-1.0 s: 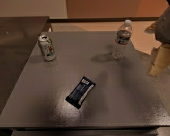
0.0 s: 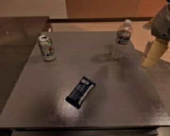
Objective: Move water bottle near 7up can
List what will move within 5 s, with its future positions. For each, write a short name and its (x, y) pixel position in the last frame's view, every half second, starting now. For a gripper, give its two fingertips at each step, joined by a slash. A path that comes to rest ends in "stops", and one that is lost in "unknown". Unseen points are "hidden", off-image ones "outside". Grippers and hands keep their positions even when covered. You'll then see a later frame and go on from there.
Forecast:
clear plastic water bottle: (122, 41) (122, 41) (122, 41) (122, 41) (122, 41) (122, 41) (121, 39) (116, 36) (106, 31) (90, 31) (74, 33)
robot gripper: (142, 68)/(144, 27) (138, 62)/(143, 25) (133, 55)/(141, 23) (129, 49)/(139, 23) (124, 46)/(133, 25) (120, 43)/(127, 28) (118, 40)/(123, 30) (113, 37)/(117, 29) (104, 31)/(108, 23) (88, 31)/(91, 23) (72, 34)/(76, 26)

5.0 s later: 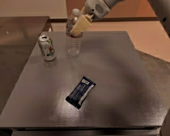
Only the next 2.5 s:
clear plastic water bottle: (74, 33) (66, 37) (63, 40) (62, 42) stops
robot gripper: (72, 34)/(76, 26) (63, 38)/(67, 29) (60, 41)/(63, 32) (58, 43)/(62, 35) (58, 47)/(62, 33) (58, 50)/(62, 30)

